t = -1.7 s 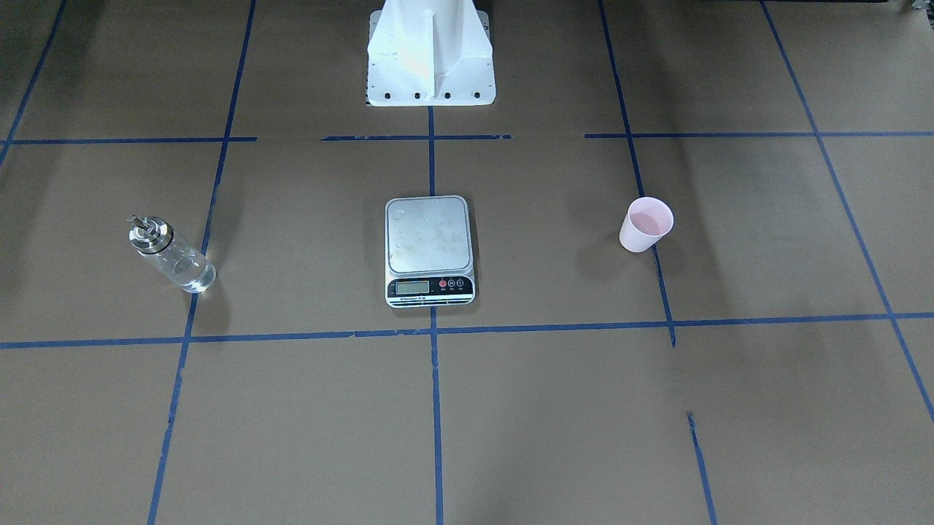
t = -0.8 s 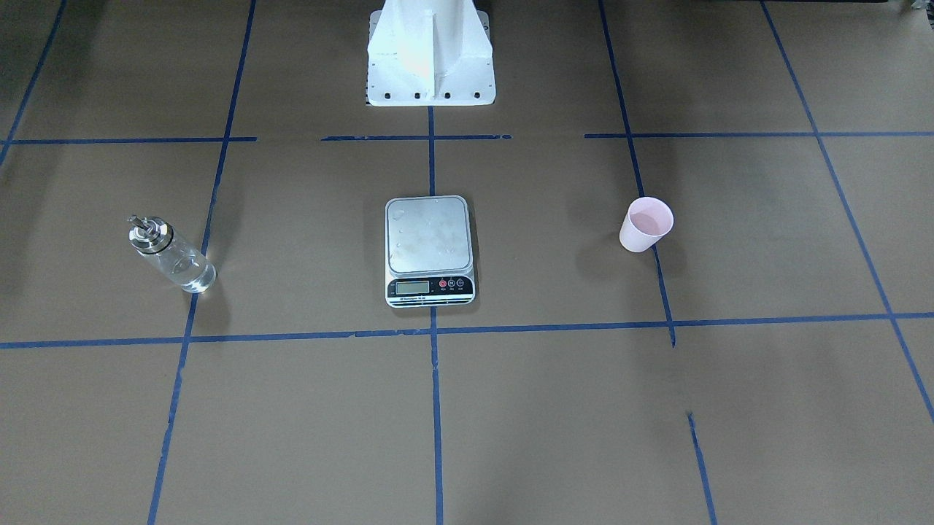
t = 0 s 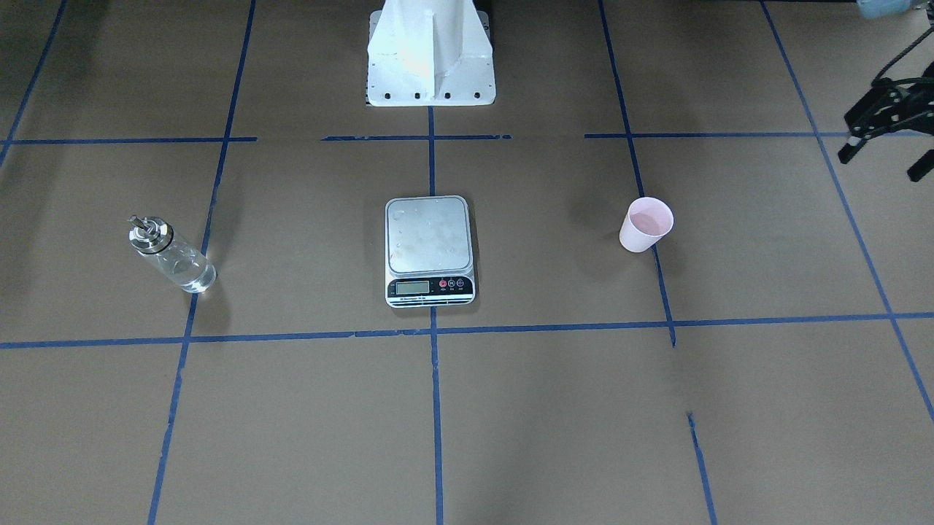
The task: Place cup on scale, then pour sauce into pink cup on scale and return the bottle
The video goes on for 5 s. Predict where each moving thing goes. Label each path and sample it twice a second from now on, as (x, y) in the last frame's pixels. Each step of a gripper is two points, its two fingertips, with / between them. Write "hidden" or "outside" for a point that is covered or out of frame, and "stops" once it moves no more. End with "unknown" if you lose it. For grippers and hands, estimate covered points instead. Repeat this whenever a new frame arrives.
pink cup: (645, 225) (645, 225) (645, 225) (645, 225) (645, 225) (645, 225) (645, 225) (645, 225) (645, 225) (635, 215) (620, 199)
robot's left gripper: (912, 178)/(847, 161) (823, 191)/(764, 172) (748, 206)/(695, 200) (723, 220)/(673, 222) (701, 215)/(653, 216) (695, 218)/(647, 221) (693, 220)/(646, 222) (688, 220)/(646, 222) (676, 222)/(649, 223) (664, 220)/(662, 220) (660, 200)/(658, 200)

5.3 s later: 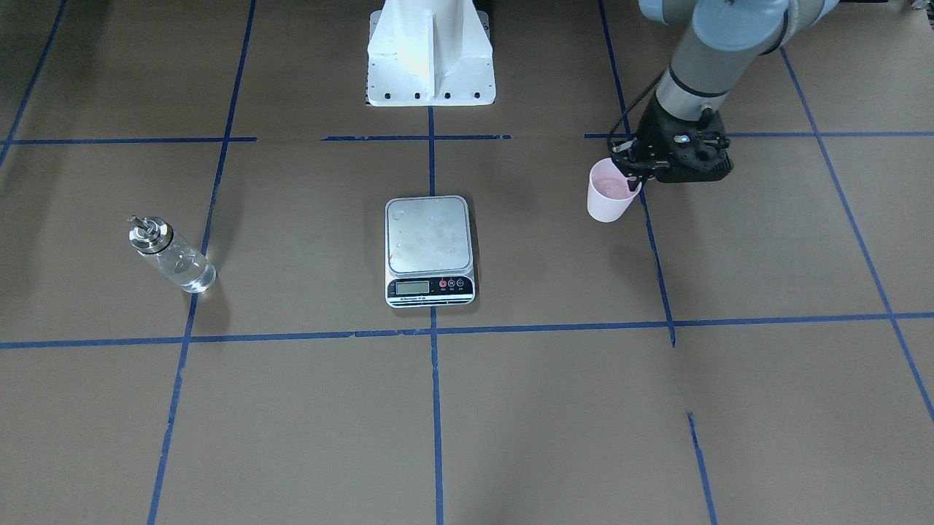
pink cup: (611, 191) (532, 187) (455, 185) (426, 207) (424, 212) stops
robot's left gripper: (633, 188)/(631, 188) (554, 172)/(552, 172) (476, 181)/(474, 181) (447, 201)/(445, 201) (443, 203)/(441, 203) (443, 211)/(442, 211) (447, 212)/(439, 214) (462, 207)/(424, 218) (475, 190)/(421, 202) (532, 169)/(474, 176) (592, 164)/(533, 166)
robot's right gripper: outside outside outside outside outside outside outside (4, 71)/outside (50, 63)/outside (124, 91)/(62, 87) (177, 130)/(120, 134)

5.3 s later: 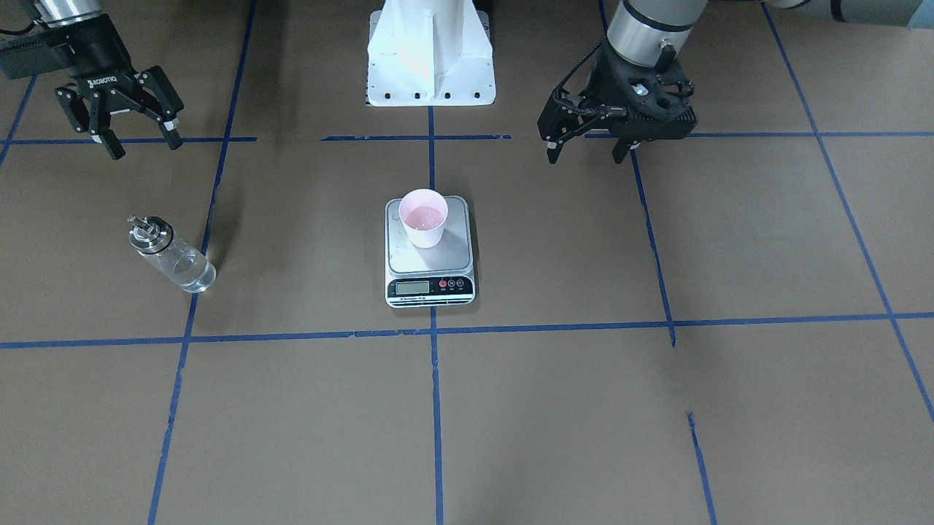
robot's left gripper: (613, 162)/(553, 162) (671, 173)/(607, 168) (753, 191)/(685, 182) (850, 204)/(775, 192) (889, 209)/(812, 197) (902, 213)/(823, 201) (920, 219)/(839, 208) outside/(862, 213) stops
robot's right gripper: (180, 151)/(125, 159) (191, 166)/(134, 173) (185, 180)/(127, 184) (191, 195)/(132, 198) (191, 208)/(132, 209) (196, 231)/(138, 230) (199, 251)/(141, 249) (203, 262)/(145, 260) (203, 269)/(146, 265) (197, 274)/(148, 271) (190, 272)/(148, 271)

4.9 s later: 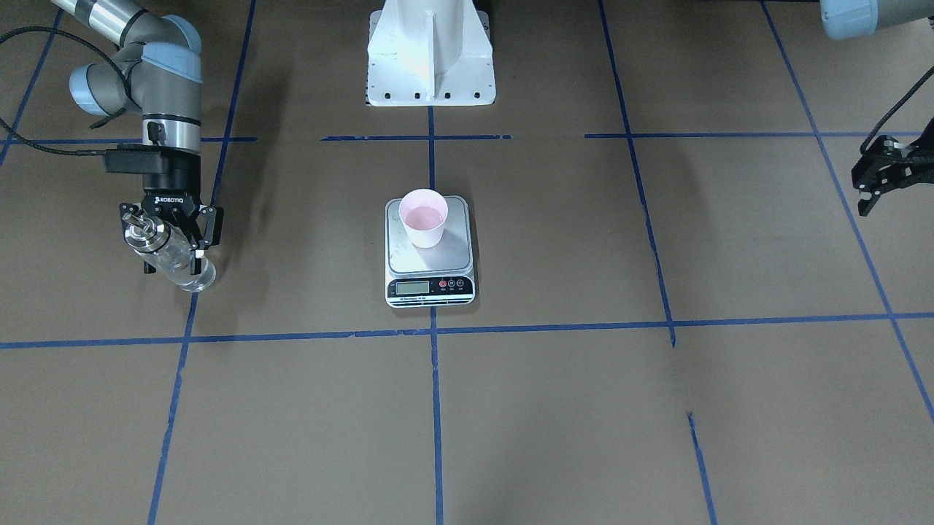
clear glass bottle with metal spout: (171, 254) (166, 247) (161, 241) (164, 239) (177, 241) (206, 234) (235, 227) (264, 221) (296, 229) (302, 227) (306, 225)
robot's left gripper: outside/(865, 212) outside/(879, 216) outside/(913, 224) outside outside outside outside outside outside stops
robot's right gripper: (193, 274)/(152, 272) (189, 265)/(142, 266) (189, 265)/(138, 266) (201, 265)/(149, 267) (204, 266)/(151, 267) (202, 264)/(150, 261) (256, 249)/(212, 243) (297, 245)/(261, 237) (310, 252)/(279, 241) (309, 251)/(285, 236) (311, 250)/(294, 231)

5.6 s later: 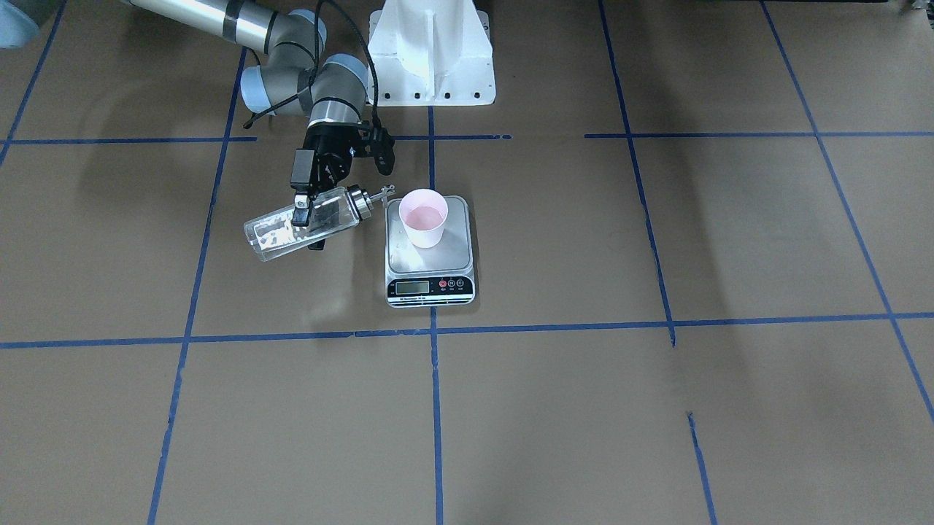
clear glass bottle with metal spout: (311, 223) (313, 220) (316, 216) (315, 211) (311, 203) (308, 191) (306, 190) (304, 193) (306, 197) (317, 203) (328, 210)
robot's right gripper: (316, 248)/(304, 228) (317, 246)/(311, 225) (318, 243)/(315, 221) (313, 239)/(316, 215) (307, 231)/(318, 207) (302, 221)/(318, 195) (301, 216)/(313, 188) (299, 220)/(305, 192) (309, 227)/(305, 201) (323, 234)/(309, 212) (340, 236)/(315, 220)

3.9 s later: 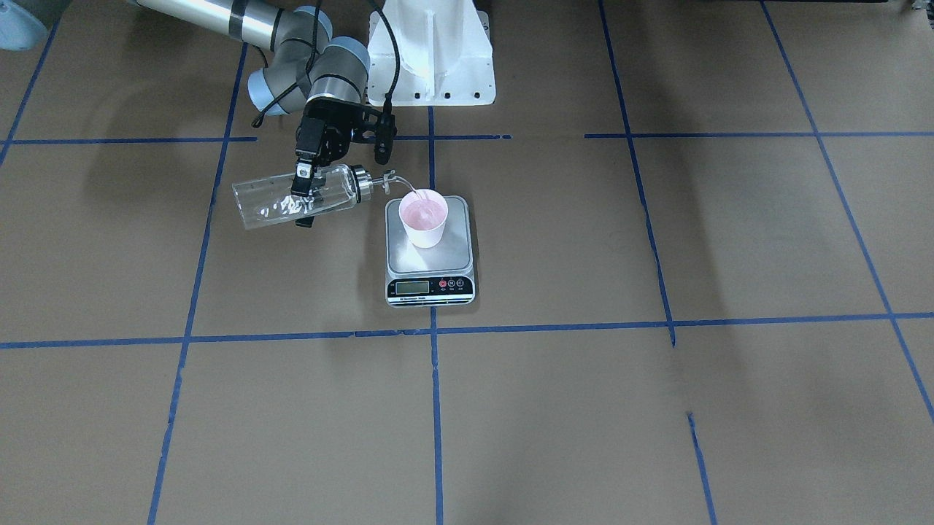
clear glass bottle with metal spout: (304, 195) (315, 202) (326, 209) (331, 200) (329, 189) (284, 187) (217, 197) (173, 225) (129, 254) (145, 249) (162, 244)
robot's right gripper: (306, 225)/(304, 199) (320, 233)/(308, 211) (336, 236)/(313, 219) (353, 233)/(321, 223) (353, 213)/(313, 207) (313, 208)/(268, 208) (240, 222)/(193, 225) (183, 252)/(143, 254) (154, 278)/(114, 275) (178, 272)/(135, 268) (195, 265)/(154, 261)

